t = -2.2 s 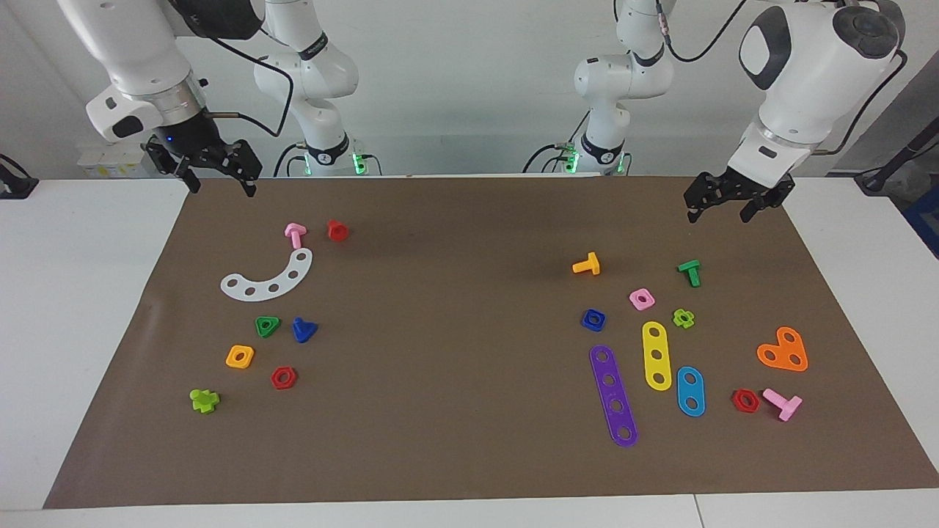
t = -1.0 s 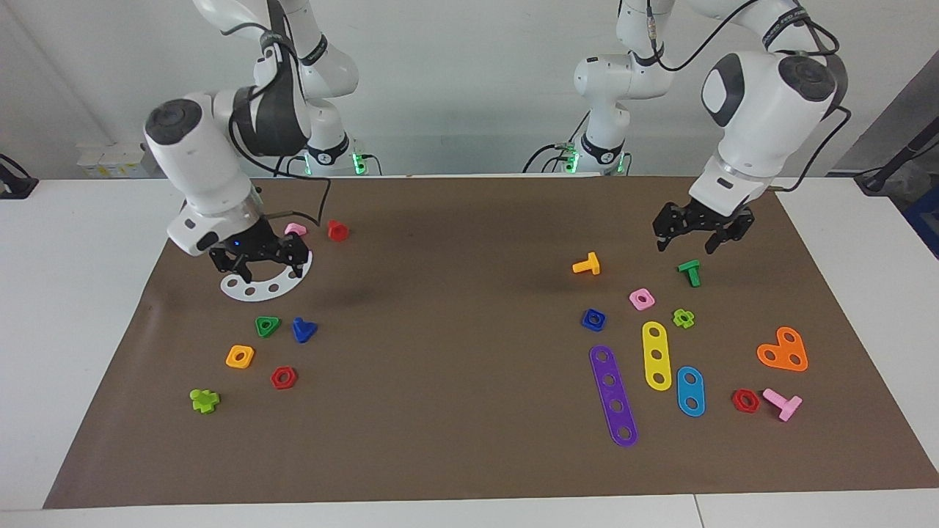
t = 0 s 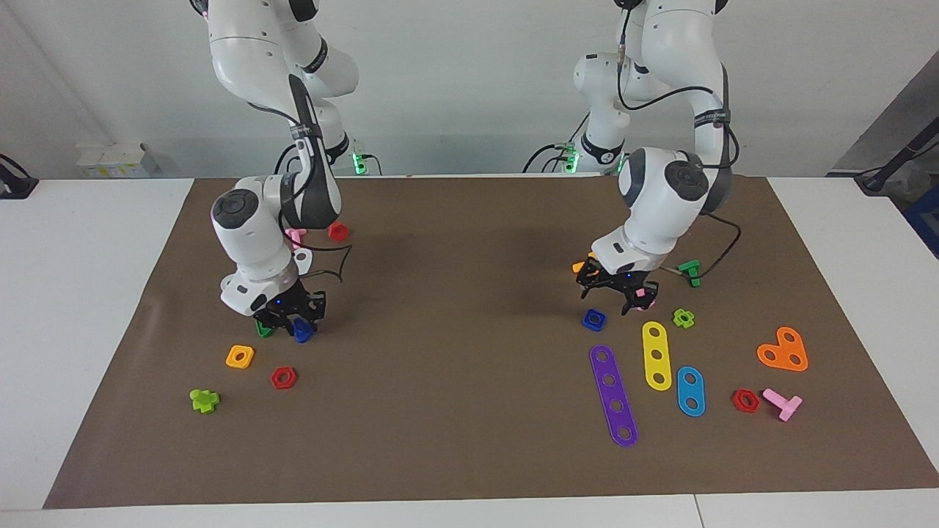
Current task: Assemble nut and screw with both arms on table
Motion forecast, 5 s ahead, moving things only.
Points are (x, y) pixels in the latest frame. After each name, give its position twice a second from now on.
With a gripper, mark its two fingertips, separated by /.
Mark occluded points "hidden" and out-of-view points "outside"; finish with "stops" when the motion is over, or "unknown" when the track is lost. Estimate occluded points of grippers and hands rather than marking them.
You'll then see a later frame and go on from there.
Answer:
blue triangular-head screw: (304, 330) (304, 330) (304, 330) (304, 331) (348, 329) (447, 327) (478, 328) stops
blue square nut: (593, 320) (593, 320) (593, 320) (593, 320) (593, 320) (594, 320) (595, 321) (596, 321) (596, 317) (552, 313) (508, 310)
robot's left gripper: (586, 297)/(624, 312) (576, 310)/(611, 327) (576, 311)/(608, 328) (579, 313)/(609, 329) (580, 314)/(608, 329) (586, 315)/(610, 328) (588, 317)/(607, 327) (589, 318)/(607, 327) (586, 315)/(606, 319) (536, 310)/(556, 310) (496, 311)/(516, 309)
robot's right gripper: (292, 333)/(314, 328) (293, 333)/(313, 329) (293, 331)/(312, 327) (297, 331)/(306, 329) (341, 328)/(350, 328) (449, 326)/(457, 325) (475, 328)/(484, 328) (459, 324)/(491, 324) (343, 290)/(391, 297) (222, 239)/(274, 247) (186, 182)/(240, 190)

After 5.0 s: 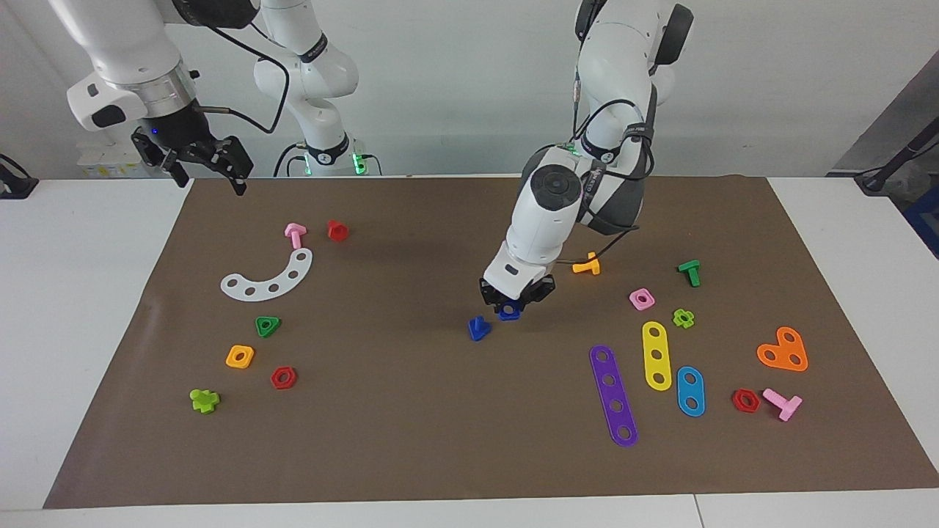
blue square nut: (509, 309) (488, 311) (481, 317) stops
robot's left gripper: (498, 311)/(518, 309) (475, 311)/(496, 309) (470, 318)/(491, 316) (471, 320)/(491, 319) (470, 321)/(489, 319) (468, 322)/(491, 320) (462, 322)/(500, 319) (568, 344)/(608, 337) (704, 318)/(745, 311) (711, 259)/(756, 252) (712, 211)/(759, 207)

